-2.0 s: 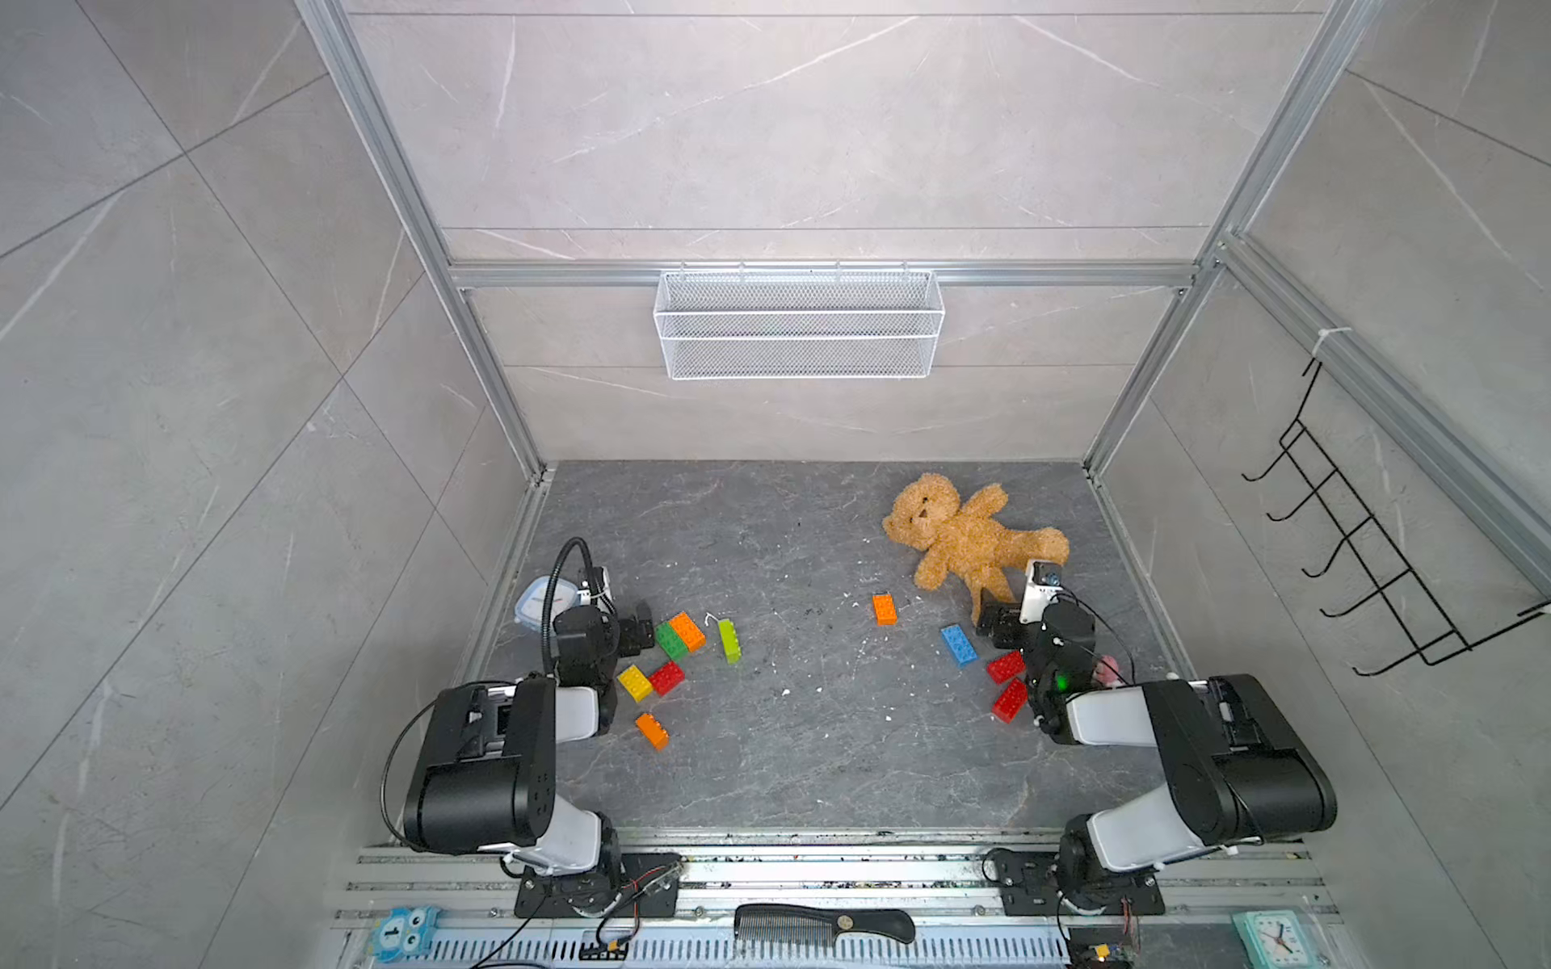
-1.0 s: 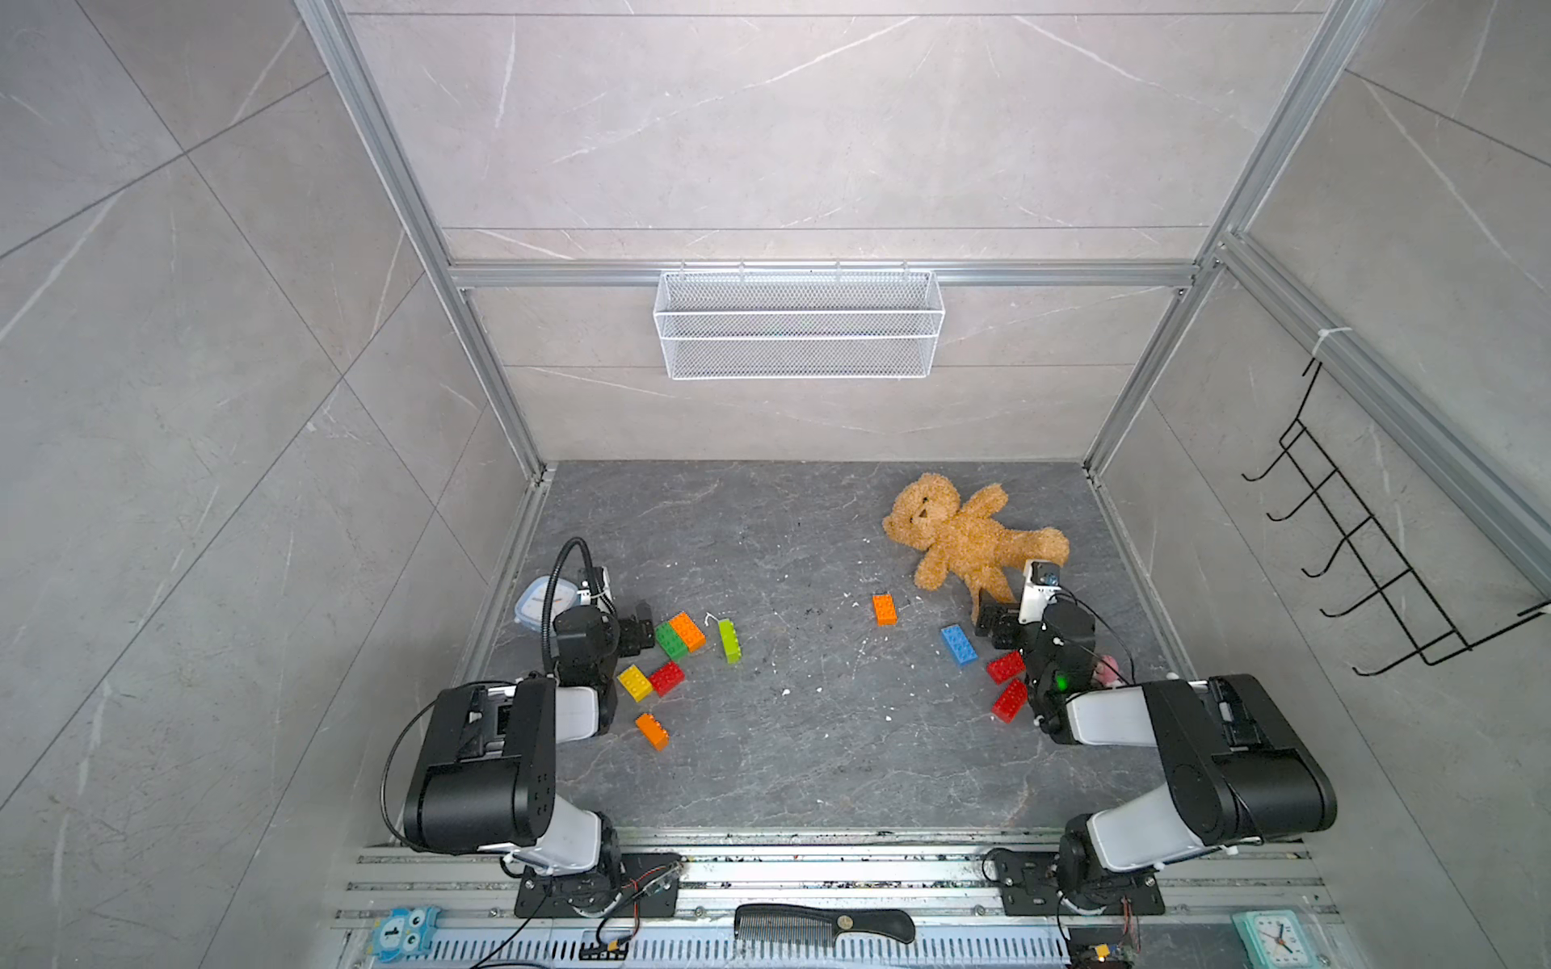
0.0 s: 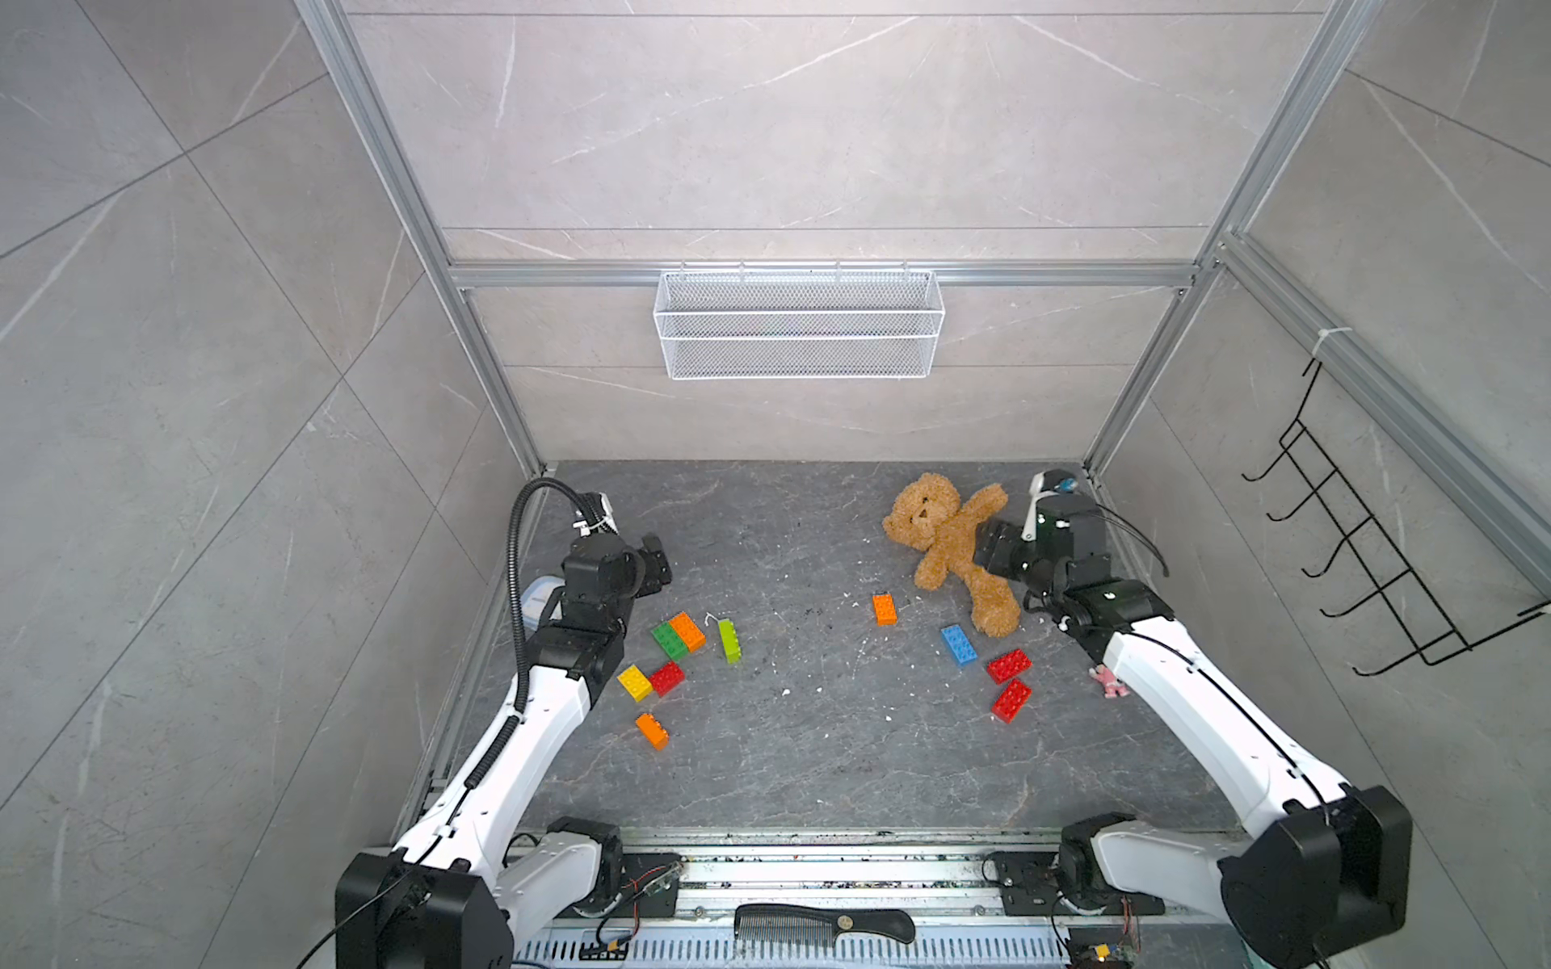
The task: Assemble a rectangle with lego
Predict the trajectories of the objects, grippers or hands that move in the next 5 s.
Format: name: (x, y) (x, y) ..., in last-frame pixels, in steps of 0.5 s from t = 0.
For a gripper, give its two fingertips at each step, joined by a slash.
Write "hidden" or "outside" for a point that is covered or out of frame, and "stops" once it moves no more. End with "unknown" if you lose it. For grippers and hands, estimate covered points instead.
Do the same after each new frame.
orange lego brick: (885, 608) hidden hidden hidden (870, 630) (851, 664) (851, 664) hidden hidden hidden hidden
robot's left gripper: (607, 549)/(656, 536) (760, 619)/(803, 621) (766, 629)/(802, 629) (767, 629)/(793, 627) (740, 625)/(764, 620) (701, 665)/(730, 654) (658, 729)/(689, 705) (657, 682)/(693, 667) (657, 660)/(697, 650) (671, 699)/(703, 687) (683, 688)/(700, 682)
robot's right gripper: (975, 532)/(1018, 544) (870, 628)/(913, 625) (860, 615)/(891, 611) (861, 593)/(893, 587) (854, 625)/(871, 621) (827, 664)/(861, 655) (816, 659)/(852, 650) (813, 667)/(848, 658) stops

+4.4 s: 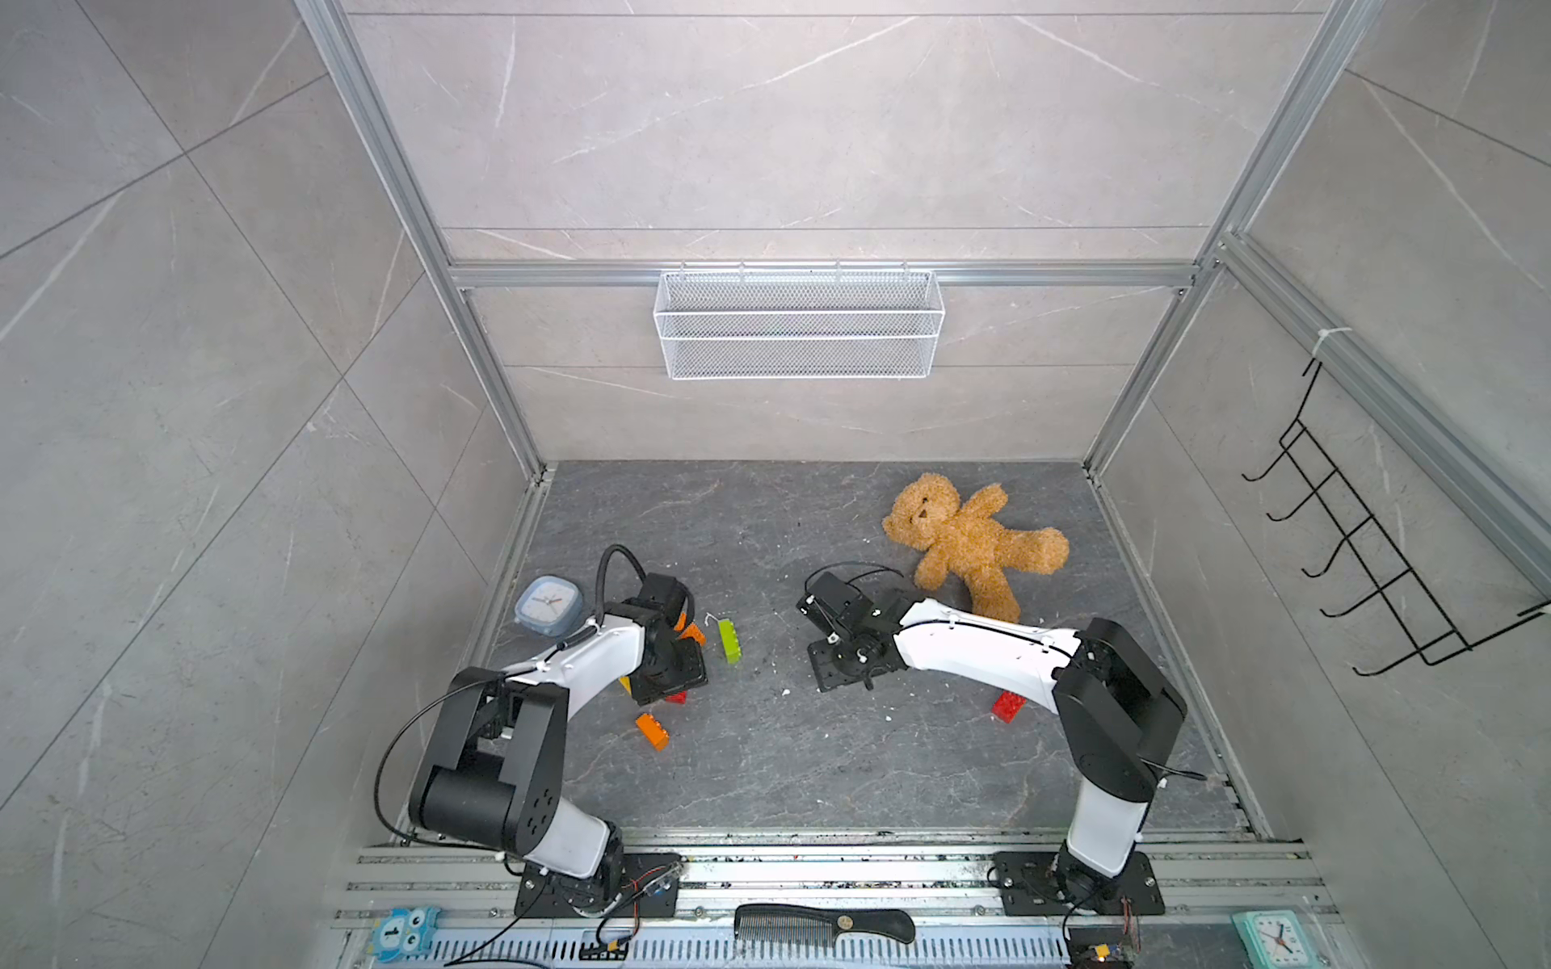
red lego brick: (674, 690) hidden hidden (865, 712) hidden hidden hidden hidden hidden hidden hidden
robot's left gripper: (669, 691)/(703, 679) (679, 688)/(697, 681) (769, 707)/(787, 702) (857, 721)/(881, 710) (757, 654)/(792, 646) (739, 652)/(769, 649) (754, 648)/(781, 645) stops
robot's right gripper: (819, 673)/(853, 663) (821, 672)/(855, 662) (874, 669)/(910, 664) (887, 678)/(921, 678) (865, 712)/(904, 705) (851, 712)/(877, 702) (861, 699)/(878, 690) (848, 692)/(865, 682) stops

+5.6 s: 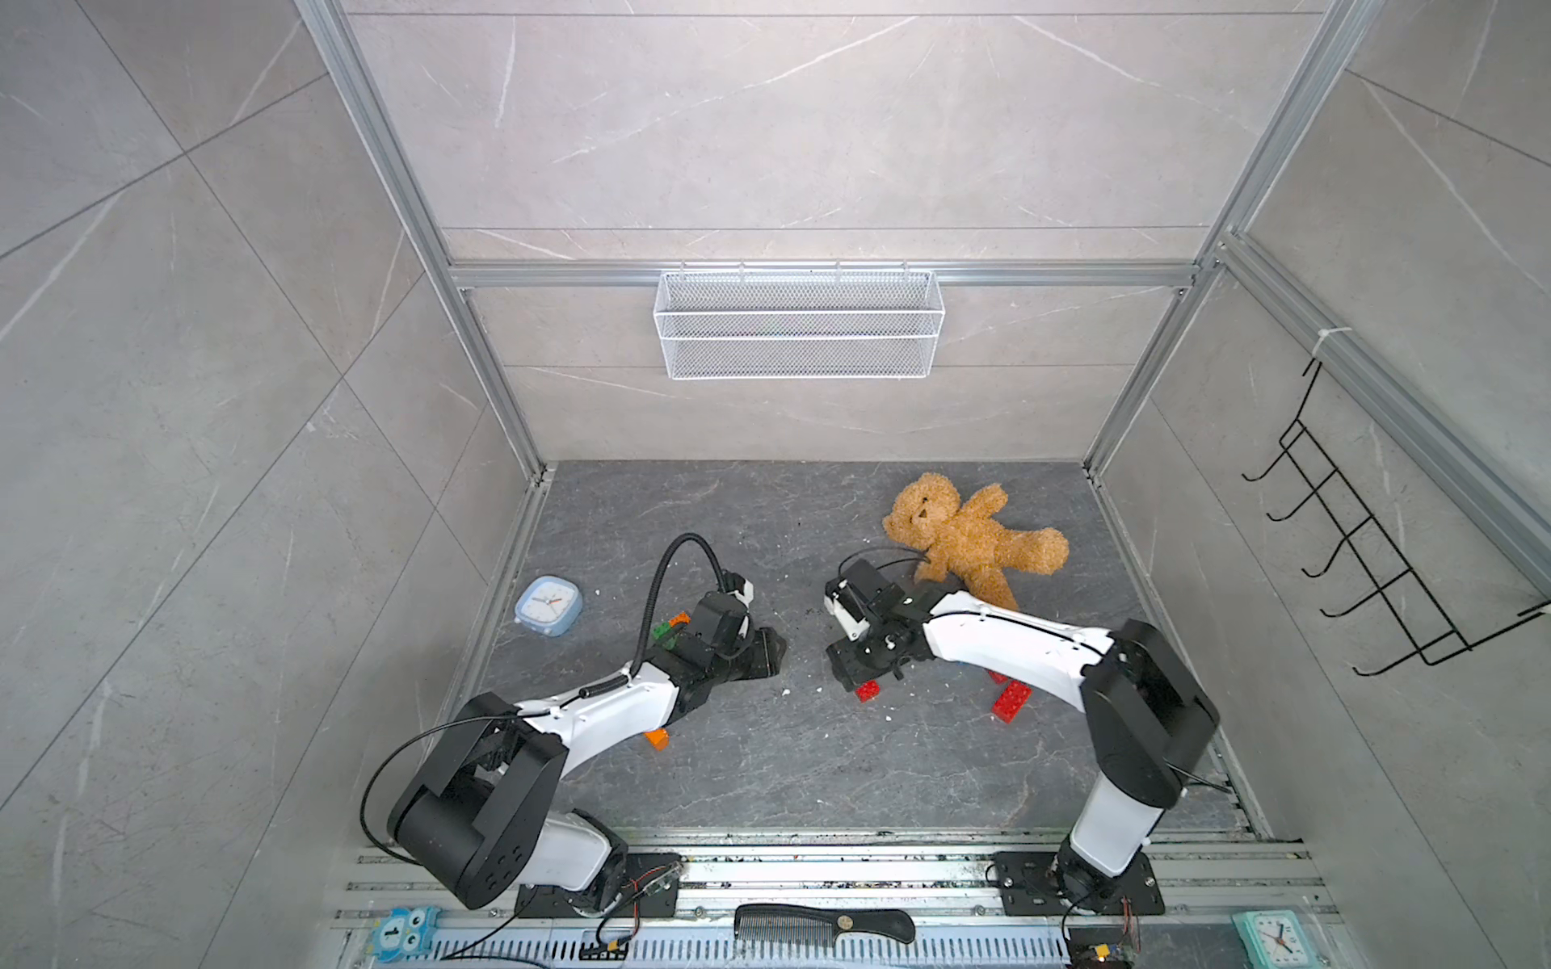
blue lego brick: hidden hidden (957, 644) (957, 644) hidden (915, 644) (915, 644) (916, 644) hidden hidden hidden
robot's left gripper: (761, 646)/(787, 644) (797, 637)/(824, 644) (828, 640)/(861, 660) (812, 644)/(845, 661) (807, 643)/(840, 658) (797, 646)/(830, 659) (805, 648)/(835, 661) (801, 646)/(831, 657) (782, 659)/(816, 677) stops
robot's right gripper: (837, 672)/(870, 657) (889, 648)/(918, 649) (933, 638)/(976, 642) (930, 643)/(969, 647) (897, 646)/(941, 648) (888, 644)/(936, 631) (893, 653)/(934, 640) (898, 649)/(933, 639) (876, 651)/(909, 633) (851, 673)/(880, 649) (841, 666)/(870, 643)

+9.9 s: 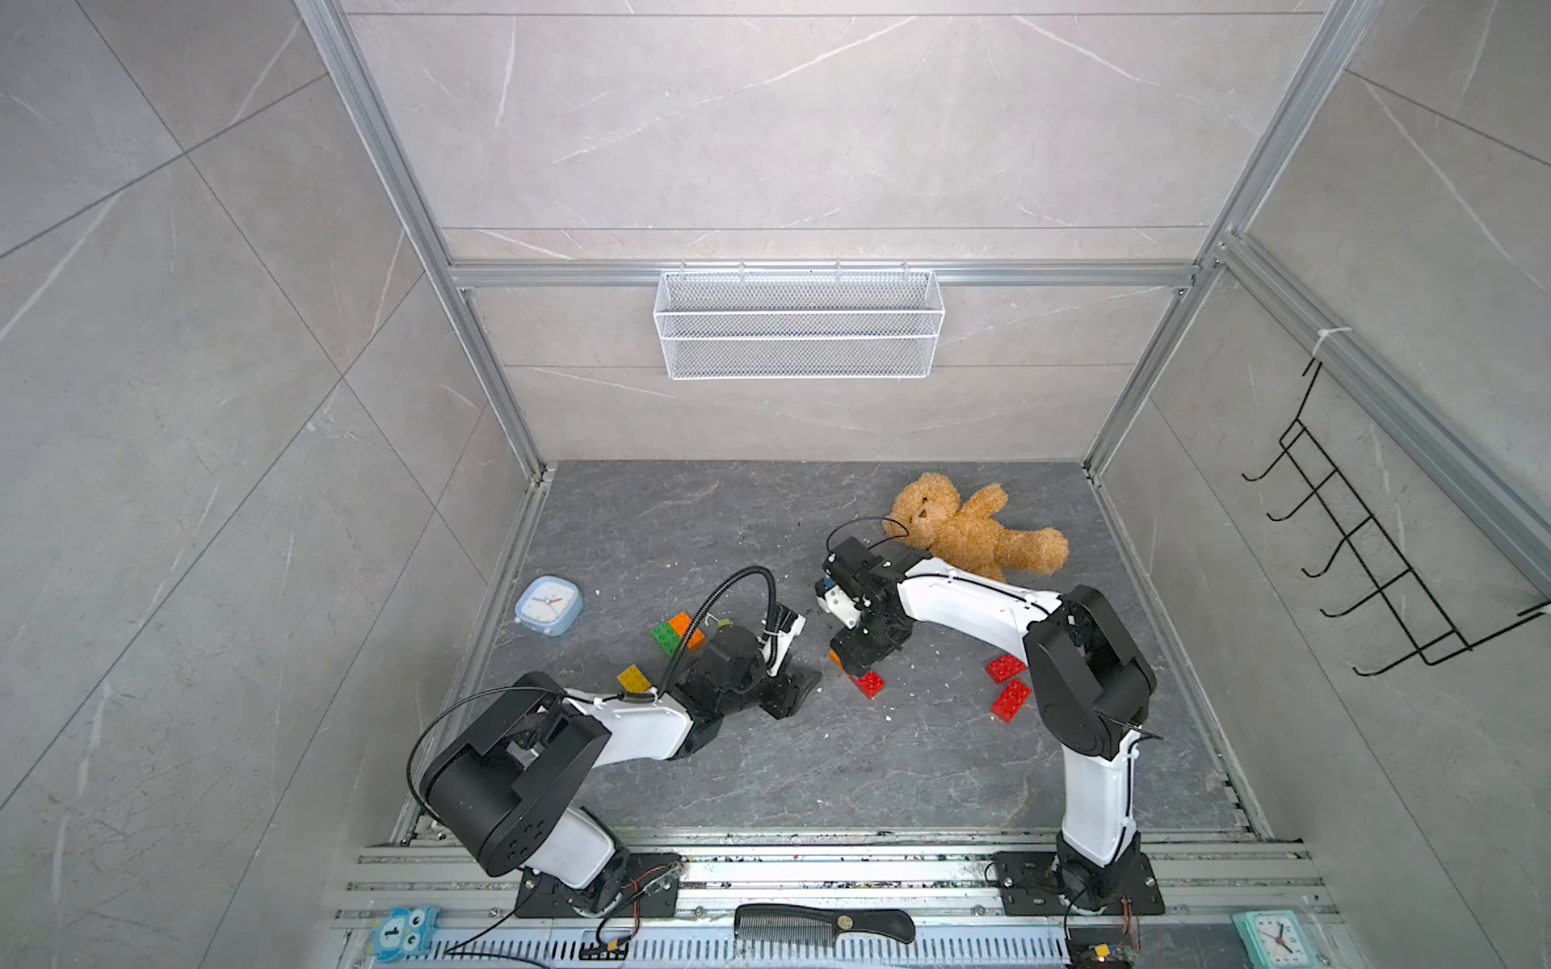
red lego brick: (1011, 700) (1011, 700) (1011, 700) (1011, 700) (1011, 700) (1011, 700) (1011, 700) (951, 704) (941, 700) (929, 723) (926, 729)
robot's left gripper: (796, 659)/(821, 677) (795, 650)/(820, 668) (791, 651)/(817, 669) (787, 651)/(815, 669) (784, 649)/(816, 669) (812, 629)/(851, 663) (886, 665)/(919, 709) (859, 671)/(893, 712) (825, 660)/(862, 694) (797, 653)/(838, 682) (796, 653)/(837, 681)
robot's right gripper: (851, 674)/(879, 651) (845, 678)/(876, 658) (839, 689)/(874, 674) (839, 688)/(874, 673) (834, 697)/(881, 676) (953, 648)/(1005, 659) (986, 680)/(1028, 705) (911, 687)/(954, 707) (907, 664)/(952, 668) (902, 713)/(948, 715) (902, 733)/(952, 727)

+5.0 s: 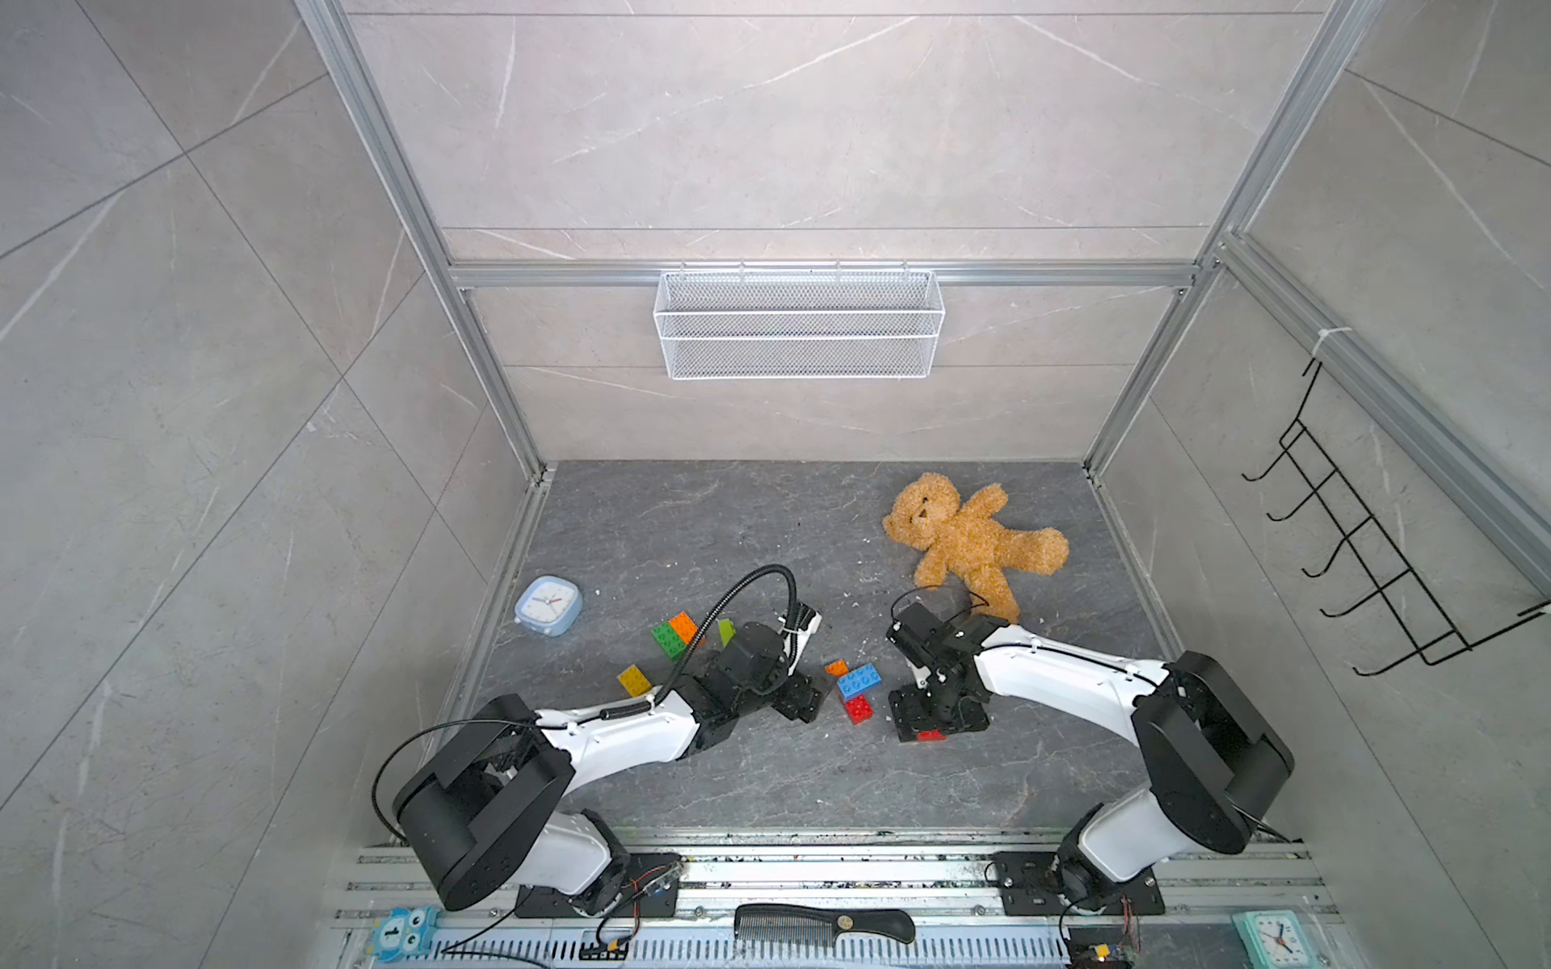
red lego brick: (926, 729) (923, 729) hidden hidden hidden hidden hidden hidden hidden (868, 700) (866, 700)
robot's left gripper: (796, 653)/(837, 681) (796, 653)/(837, 682) (780, 659)/(822, 686) (780, 707)/(819, 748) (787, 701)/(823, 746) stops
robot's right gripper: (901, 735)/(952, 728) (899, 729)/(946, 724) (902, 724)/(941, 716) (870, 718)/(903, 697) (856, 716)/(888, 695) stops

